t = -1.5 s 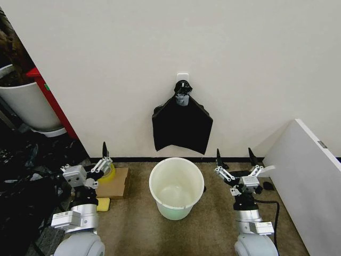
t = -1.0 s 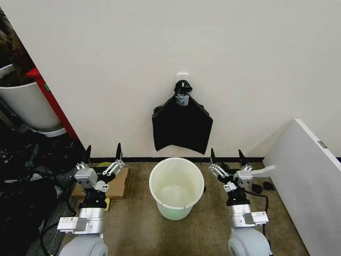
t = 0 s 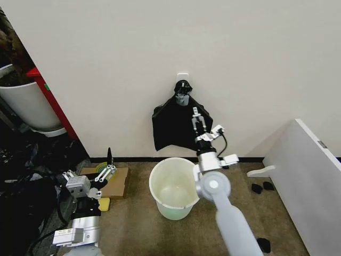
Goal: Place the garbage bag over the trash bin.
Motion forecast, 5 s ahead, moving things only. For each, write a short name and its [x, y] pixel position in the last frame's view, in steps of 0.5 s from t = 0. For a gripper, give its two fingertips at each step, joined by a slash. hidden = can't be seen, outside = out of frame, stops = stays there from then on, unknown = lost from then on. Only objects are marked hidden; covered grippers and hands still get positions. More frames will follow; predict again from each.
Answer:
black plastic garbage bag: [182, 122] [182, 122] [182, 122] [182, 122] [181, 122] [181, 121] [180, 130] [178, 137] [178, 135] [181, 133] [180, 132]
robot's right gripper: [197, 113]/[195, 103] [182, 106]/[176, 97] [181, 105]/[173, 97] [183, 98]/[177, 91] [183, 96]/[181, 94] [181, 117]/[181, 117] [175, 167]/[175, 167] [168, 189]/[168, 189] [177, 173]/[175, 175] [195, 169]/[183, 178] [189, 149]/[169, 163]

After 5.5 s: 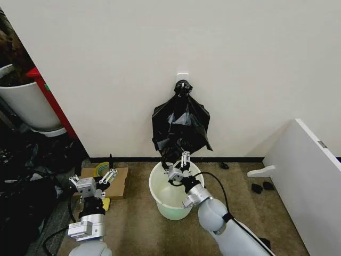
black plastic garbage bag: [180, 132] [180, 132] [182, 131] [180, 131] [178, 133] [180, 134] [181, 134] [177, 136] [164, 142] [167, 145] [168, 155]
robot's left gripper: [82, 160]/[110, 156] [82, 162]/[110, 157] [84, 161]/[111, 156] [106, 146]/[131, 151] [135, 130]/[151, 144] [149, 134]/[159, 147] [155, 138]/[158, 142] [144, 133]/[144, 133] [122, 146]/[122, 146] [134, 135]/[134, 135] [137, 144]/[137, 144]
robot's right gripper: [174, 145]/[161, 159] [182, 142]/[175, 150] [187, 146]/[187, 146] [180, 139]/[180, 139] [173, 148]/[173, 148] [172, 150]/[172, 150] [172, 150]/[172, 150] [181, 149]/[180, 149] [188, 172]/[188, 172] [190, 150]/[190, 150] [188, 155]/[188, 155]

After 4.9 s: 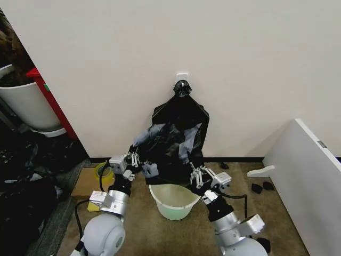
black plastic garbage bag: [168, 153] [168, 167] [173, 180] [175, 188] [175, 190] [174, 191] [175, 193] [171, 192] stops
robot's left gripper: [137, 140]/[137, 140] [141, 156]/[141, 156] [146, 180]/[146, 180] [140, 189]/[140, 189] [141, 194]/[141, 194] [138, 198]/[138, 198] [139, 199]/[139, 199] [135, 196]/[137, 196] [120, 201]/[134, 200] [113, 185]/[138, 187] [104, 174]/[130, 171]
robot's right gripper: [190, 152]/[190, 152] [189, 162]/[189, 162] [197, 184]/[197, 184] [202, 205]/[202, 205] [206, 203]/[206, 203] [203, 205]/[203, 205] [206, 206]/[206, 206] [203, 205]/[202, 206] [203, 204]/[197, 217] [211, 200]/[204, 227] [213, 158]/[197, 169]

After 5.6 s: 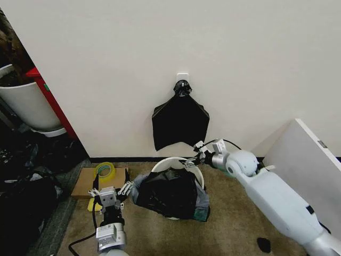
black plastic garbage bag: [170, 194] [170, 194] [170, 194] [166, 189] [174, 186] [176, 182] stops
pale green plastic trash bin: [176, 188] [176, 188] [176, 188] [176, 186] [190, 190] stops
robot's left gripper: [99, 176]/[125, 170] [97, 178]/[124, 173] [97, 180]/[123, 173] [96, 180]/[122, 172] [95, 179]/[121, 171] [94, 177]/[120, 169] [97, 177]/[122, 170] [96, 179]/[121, 171] [102, 169]/[125, 164] [117, 161]/[138, 159] [113, 164]/[134, 163]
robot's right gripper: [193, 151]/[180, 160] [191, 154]/[182, 162] [189, 163]/[186, 166] [198, 173]/[197, 173] [212, 188]/[212, 187] [211, 196]/[210, 195] [219, 179]/[209, 172] [205, 171]/[185, 170] [199, 176]/[190, 177] [193, 177]/[192, 177] [199, 178]/[188, 177]

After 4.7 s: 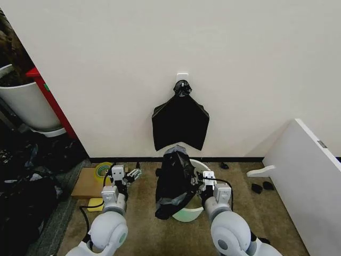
black plastic garbage bag: [175, 182] [175, 182] [175, 182] [175, 182] [176, 182] [178, 180] [181, 180] [181, 178] [180, 172] [176, 164] [166, 158]
pale green plastic trash bin: [189, 190] [189, 190] [189, 190] [189, 190] [189, 190] [189, 190] [189, 190] [187, 191] [181, 194] [172, 185] [161, 165]
robot's left gripper: [117, 163]/[137, 162] [113, 164]/[134, 163] [120, 166]/[140, 165] [139, 160]/[156, 159] [159, 171]/[176, 176] [159, 173]/[176, 178] [163, 176]/[176, 179] [165, 179]/[170, 180] [152, 174]/[152, 174] [151, 166]/[151, 166] [135, 143]/[135, 143]
robot's right gripper: [196, 173]/[191, 173] [197, 180]/[183, 178] [192, 180]/[187, 179] [191, 176]/[191, 176] [192, 178]/[192, 178] [201, 176]/[201, 176] [205, 180]/[205, 180] [204, 180]/[204, 180] [203, 164]/[203, 164] [216, 165]/[216, 165] [199, 173]/[199, 173]

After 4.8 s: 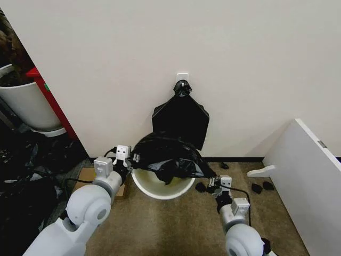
black plastic garbage bag: [170, 157] [160, 158] [162, 152] [162, 157] [164, 157] [165, 157] [165, 159] [166, 159] [166, 159] [165, 160] [166, 162]
pale green plastic trash bin: [164, 169] [157, 161] [158, 154] [159, 159] [161, 159] [162, 159] [163, 161] [164, 161] [164, 161] [164, 159] [164, 157]
robot's left gripper: [140, 149]/[140, 150] [132, 140]/[132, 140] [133, 142]/[134, 142] [132, 146]/[132, 146] [135, 147]/[135, 147] [137, 147]/[137, 147] [137, 148]/[137, 148] [138, 148]/[139, 148] [138, 147]/[138, 147] [137, 147]/[137, 147] [141, 147]/[141, 147]
robot's right gripper: [212, 169]/[211, 169] [181, 189]/[181, 189] [196, 180]/[191, 185] [208, 163]/[193, 177] [192, 171]/[179, 179] [189, 179]/[187, 180] [188, 169]/[186, 170] [189, 167]/[178, 175] [186, 174]/[183, 177] [180, 176]/[180, 176] [166, 208]/[166, 209]

